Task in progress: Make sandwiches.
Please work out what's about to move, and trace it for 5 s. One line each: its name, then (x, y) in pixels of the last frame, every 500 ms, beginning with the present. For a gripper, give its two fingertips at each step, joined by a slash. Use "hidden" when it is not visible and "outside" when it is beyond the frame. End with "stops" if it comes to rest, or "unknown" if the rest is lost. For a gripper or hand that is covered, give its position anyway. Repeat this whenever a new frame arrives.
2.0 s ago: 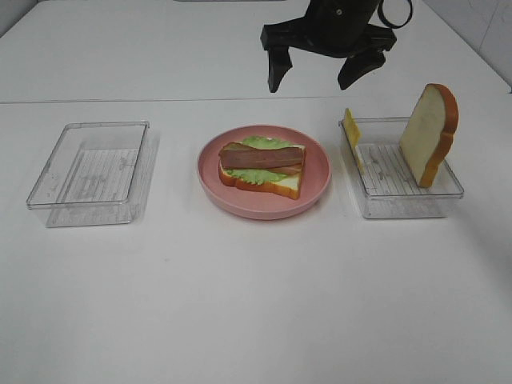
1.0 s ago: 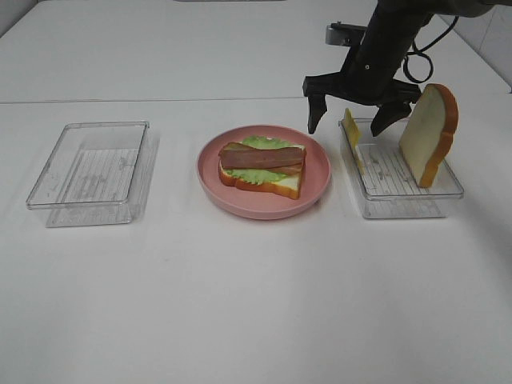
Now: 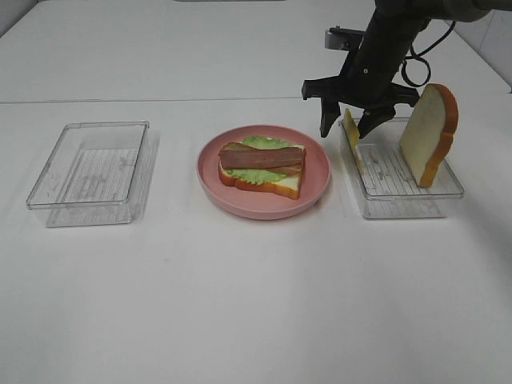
yellow cheese slice: (353, 138) (353, 138) (355, 140) (352, 121) (327, 98) (258, 100) (250, 112) (242, 129) (241, 143) (247, 151) (252, 158)
black robot gripper: (324, 137)/(360, 138) (337, 138)/(359, 136) (349, 139)/(357, 134) (350, 117)/(357, 113) (326, 95)/(333, 91) (255, 100)/(262, 98) (247, 110)/(253, 109) (240, 125)/(246, 125) (242, 131)/(260, 134) (246, 126)/(283, 133) (250, 121)/(307, 133)

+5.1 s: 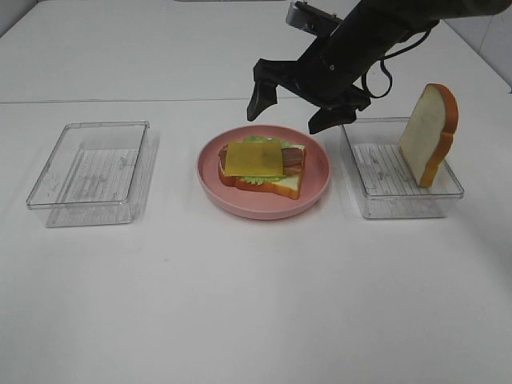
white bread slice: (429, 135) (429, 135) (429, 135) (429, 135) (429, 135) (429, 136) (432, 125) (427, 75) (340, 67) (261, 97) (248, 129)
black robot gripper: (250, 120)/(311, 133) (308, 101)/(379, 106) (366, 82)/(447, 80) (426, 57)/(503, 67) (408, 101)/(472, 107) (417, 121)/(462, 123) (432, 112)/(455, 105) (428, 60)/(452, 54) (345, 51)/(369, 51) (266, 83)/(289, 85) (255, 116)/(276, 120)

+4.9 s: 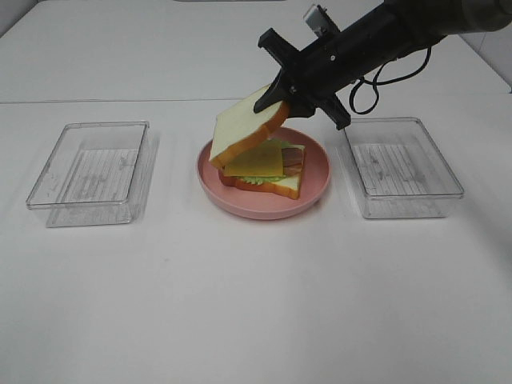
white bread slice: (249, 126) (246, 143) (250, 146) (259, 153) stops
black robot gripper: (255, 112)/(277, 116) (253, 130)/(274, 134) (249, 126)/(286, 143) (265, 120)/(311, 142) (355, 96)/(420, 94) (395, 87)/(462, 92) (422, 100)/(492, 110) outside outside outside outside

